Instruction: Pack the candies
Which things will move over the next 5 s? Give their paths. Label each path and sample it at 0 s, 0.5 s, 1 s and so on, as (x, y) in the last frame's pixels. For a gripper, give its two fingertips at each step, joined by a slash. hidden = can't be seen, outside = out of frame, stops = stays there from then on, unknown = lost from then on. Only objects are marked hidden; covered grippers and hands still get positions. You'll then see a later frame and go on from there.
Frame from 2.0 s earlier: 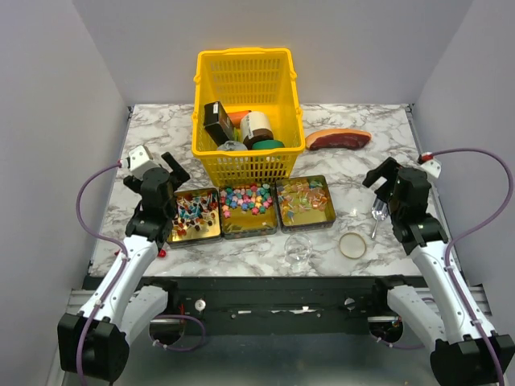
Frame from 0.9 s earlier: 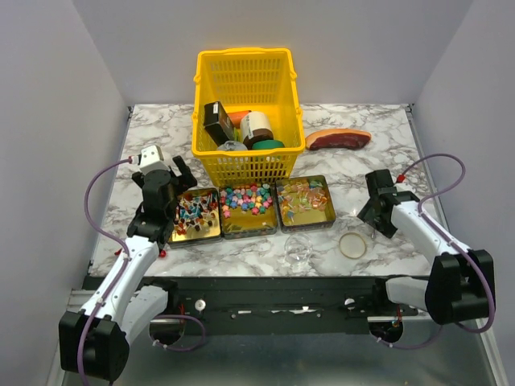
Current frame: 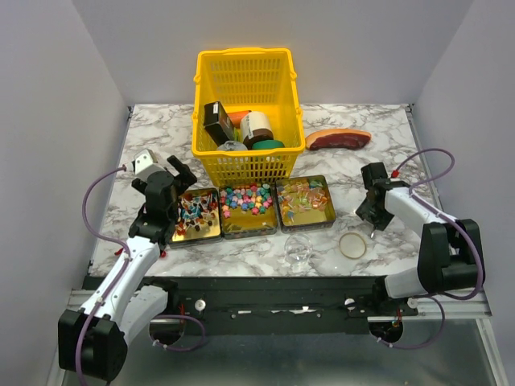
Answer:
metal scoop: (378, 213) (371, 211) (338, 203) (292, 207) (271, 222) (275, 224) (282, 213) (287, 202) (286, 206) (286, 211) (299, 208)
robot's left gripper: (163, 179)/(185, 165) (168, 175)/(191, 163) (198, 177)/(220, 174) (238, 168)/(255, 173) (251, 191)/(263, 198) (263, 208)/(264, 209) (269, 201)/(269, 201) (272, 193)/(272, 193) (272, 198)/(272, 198) (268, 203)/(274, 198) (238, 173)/(258, 172)
robot's right gripper: (365, 219)/(378, 228) (368, 223)/(368, 223) (349, 200)/(349, 200) (290, 231)/(290, 231) (282, 238)/(282, 238) (290, 238)/(290, 238) (296, 222)/(316, 200) (300, 217)/(317, 196) (300, 218)/(306, 211) (302, 220)/(303, 219) (324, 211)/(325, 210)

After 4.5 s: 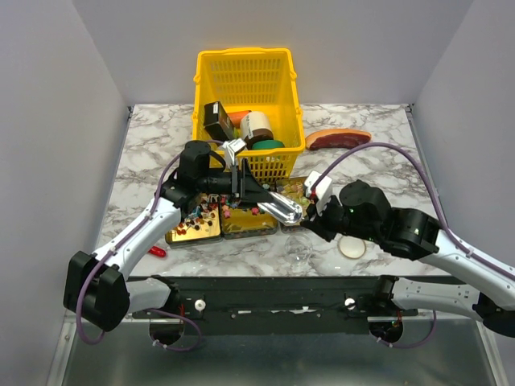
metal scoop: (286, 211) (299, 208) (312, 205) (317, 207) (319, 213) (317, 214) (315, 213) (315, 211) (315, 208) (313, 203) (311, 199)
robot's left gripper: (268, 203)/(274, 198) (238, 173)/(258, 172) (232, 186)/(253, 185) (242, 188)/(264, 188) (252, 191)/(275, 193) (261, 185)/(284, 189) (266, 186)/(288, 190) (263, 192)/(286, 197) (269, 190)/(291, 195) (272, 189)/(294, 195) (273, 189)/(295, 194)
robot's right gripper: (302, 220)/(303, 219) (324, 211)/(325, 210) (328, 211)/(328, 210) (330, 214)/(331, 213) (320, 217)/(321, 217) (316, 219)/(317, 219) (314, 217)/(316, 218) (316, 210)/(317, 210) (313, 217)/(314, 217) stops

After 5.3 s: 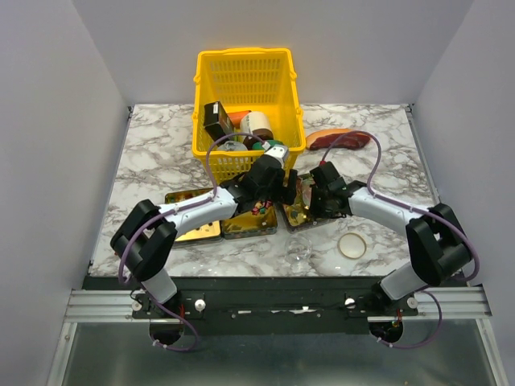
metal scoop: (310, 198) (313, 197) (318, 196) (322, 196) (316, 208) (312, 244) (310, 261) (309, 264) (308, 265) (307, 256) (310, 223)
robot's left gripper: (272, 191)/(294, 196) (269, 195)/(291, 202) (256, 213)/(278, 221) (256, 206)/(279, 215) (246, 195)/(270, 203) (235, 189)/(260, 195) stops
robot's right gripper: (311, 215)/(311, 215) (315, 213)/(316, 213) (319, 216)/(320, 216) (324, 215)/(325, 215) (319, 231)/(320, 231) (324, 269)/(325, 268) (326, 285)/(327, 284) (325, 290)/(326, 290) (323, 288)/(324, 288) (321, 285)/(323, 285) (320, 238)/(321, 238)

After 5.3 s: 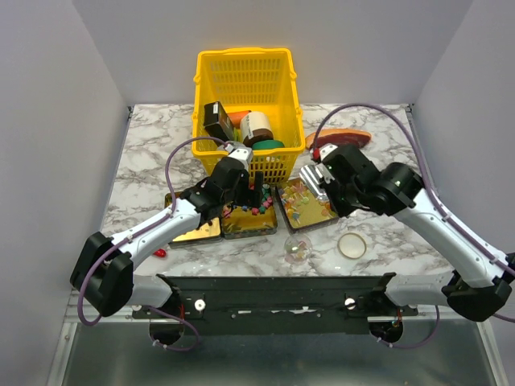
metal scoop: (316, 185) (315, 191) (313, 198) (311, 205) (316, 211) (315, 207) (323, 207) (321, 202) (316, 201) stops
robot's left gripper: (238, 190)/(262, 195) (239, 191)/(263, 196) (250, 190)/(273, 196) (274, 184)/(294, 193) (280, 195)/(300, 204) (266, 185)/(289, 193) (254, 188)/(278, 194) (249, 186)/(273, 191) (244, 186)/(268, 190) (242, 189)/(267, 192) (250, 187)/(272, 188)
robot's right gripper: (333, 207)/(334, 206) (342, 204)/(343, 203) (331, 214)/(332, 213) (327, 221)/(328, 220) (330, 215)/(331, 214) (328, 211)/(329, 210) (334, 208)/(335, 207) (331, 205)/(331, 204) stops

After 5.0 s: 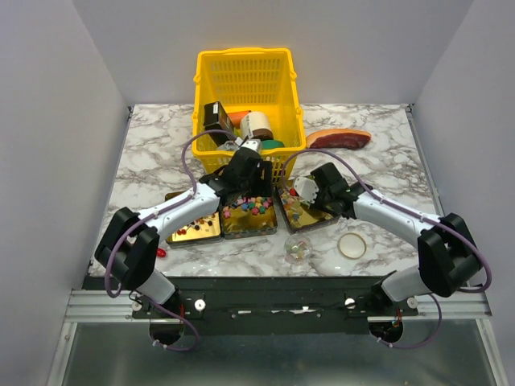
metal scoop: (314, 204) (313, 204) (310, 204) (305, 203) (297, 200) (293, 198) (296, 193) (304, 195) (306, 216) (306, 243) (313, 257)
robot's left gripper: (251, 188)/(272, 188) (263, 188)/(276, 189) (271, 189)/(280, 190) (267, 192)/(278, 193) (243, 215)/(260, 216) (238, 211)/(258, 212) (235, 207)/(256, 208) (231, 204)/(254, 205) (227, 201)/(250, 201) stops
robot's right gripper: (331, 205)/(331, 204) (335, 205)/(336, 204) (332, 211)/(333, 210) (325, 210)/(325, 209) (317, 207)/(317, 206) (310, 205)/(310, 205) (312, 199)/(312, 198) (324, 205)/(325, 204) (319, 234)/(320, 233) (326, 260)/(327, 259) (329, 274)/(331, 274)

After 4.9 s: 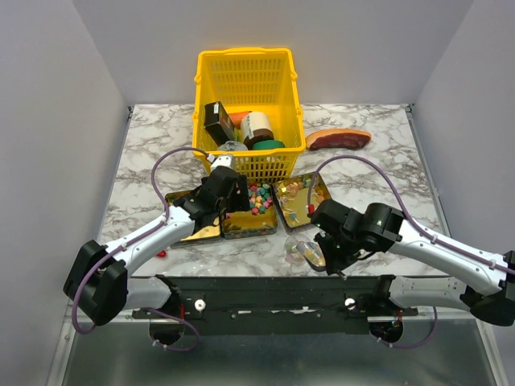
metal scoop: (313, 257) (311, 259) (310, 256) (305, 246) (294, 227) (285, 218) (278, 215) (270, 211) (266, 213) stops
robot's left gripper: (224, 200)/(247, 199) (224, 200)/(247, 199) (225, 199)/(248, 198) (230, 199)/(254, 199) (250, 191)/(272, 196) (259, 198)/(278, 204) (255, 202)/(274, 208) (214, 188)/(238, 187) (207, 206)/(226, 202) (207, 210)/(223, 207) (206, 217)/(220, 214)
robot's right gripper: (330, 271)/(331, 271) (327, 275)/(328, 275) (324, 267)/(325, 267) (319, 259)/(320, 259) (306, 238)/(306, 237) (301, 229)/(302, 228) (294, 223)/(295, 222) (281, 220)/(282, 219) (276, 213)/(276, 213) stops

